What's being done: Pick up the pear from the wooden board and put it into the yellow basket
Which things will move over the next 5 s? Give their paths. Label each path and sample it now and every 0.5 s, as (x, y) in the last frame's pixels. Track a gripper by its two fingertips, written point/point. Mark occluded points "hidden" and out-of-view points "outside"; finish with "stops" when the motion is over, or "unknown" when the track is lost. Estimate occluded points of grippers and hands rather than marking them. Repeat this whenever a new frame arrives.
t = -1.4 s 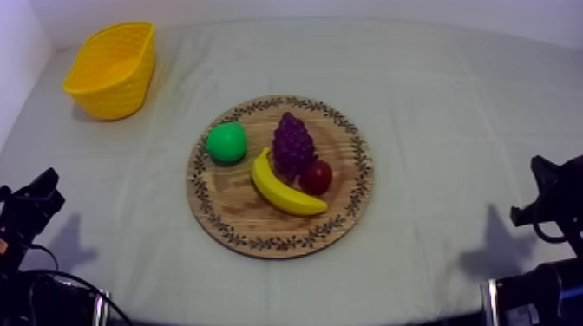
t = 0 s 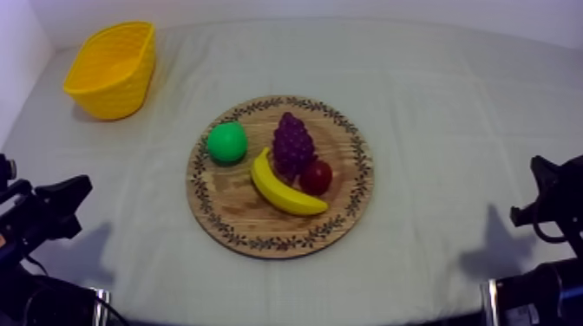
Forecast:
green pear: (227, 143) (227, 143) (227, 143) (227, 143) (227, 143) (227, 143) (227, 143) (227, 143) (230, 144) (231, 143) (221, 113)
robot's left gripper: (90, 185)/(90, 185) (92, 170)/(92, 170) (123, 143)/(123, 143) (171, 101)/(172, 101) (192, 89)/(201, 89) (172, 96)/(227, 98) (180, 107)/(240, 112) (193, 135)/(249, 143) (201, 148)/(253, 156) (210, 150)/(248, 156) (203, 123)/(244, 128)

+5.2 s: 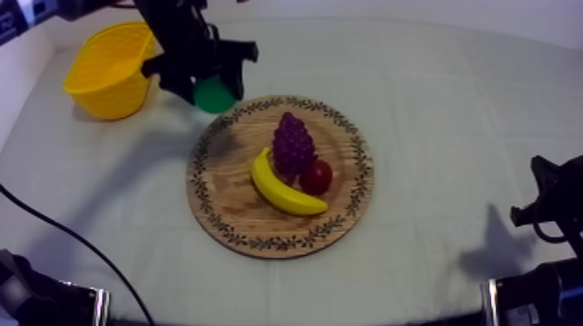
green pear: (215, 94) (180, 56) (146, 18) (87, 17) (75, 25) (92, 42) (111, 62) (123, 73) (126, 73) stops
robot's left gripper: (193, 105)/(236, 109) (171, 58)/(217, 59) (127, 35)/(168, 32) (63, 32)/(98, 24) (60, 35)/(94, 26) (79, 61)/(110, 53) (84, 82)/(121, 72) (82, 82)/(124, 70) (71, 66)/(115, 54) (47, 48)/(86, 37) (21, 71)/(32, 67)

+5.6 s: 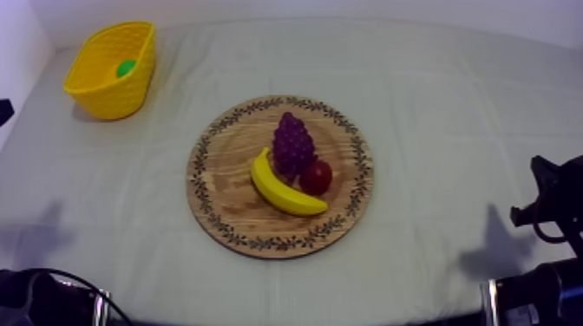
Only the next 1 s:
robot's left gripper: (10, 116)/(10, 116) (14, 144)/(14, 144) (39, 172)/(39, 172)

